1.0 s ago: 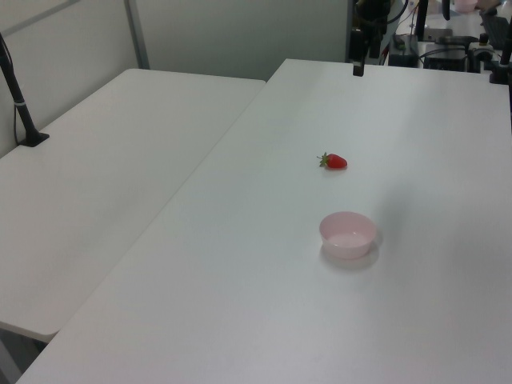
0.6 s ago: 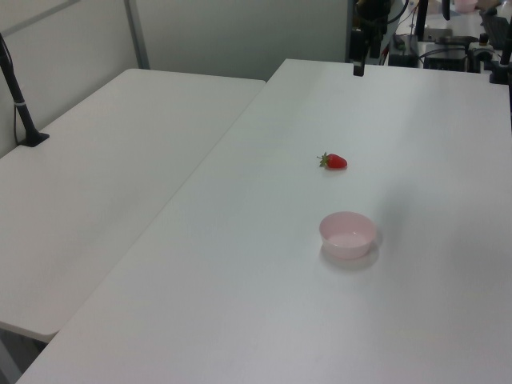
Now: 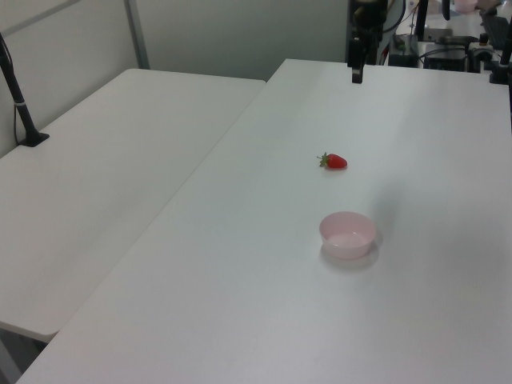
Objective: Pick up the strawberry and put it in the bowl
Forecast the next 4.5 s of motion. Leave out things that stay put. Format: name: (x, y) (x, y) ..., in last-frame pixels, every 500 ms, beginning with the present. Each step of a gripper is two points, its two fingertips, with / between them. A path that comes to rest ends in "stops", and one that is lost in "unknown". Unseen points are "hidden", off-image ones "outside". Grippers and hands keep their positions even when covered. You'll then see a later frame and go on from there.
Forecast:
red strawberry: (334, 162) (334, 162) (334, 162) (334, 162) (334, 162) (338, 172) (351, 195) (359, 217) (346, 236) (346, 235)
gripper: (371, 66)/(358, 83) (356, 99)/(344, 116) (344, 130)/(332, 145) (341, 147)/(331, 162) (336, 159)/(331, 168) (334, 168)/(331, 177) (349, 191)/(347, 204) (360, 213)/(358, 228) (353, 182)/(346, 210) (359, 95)/(348, 115)

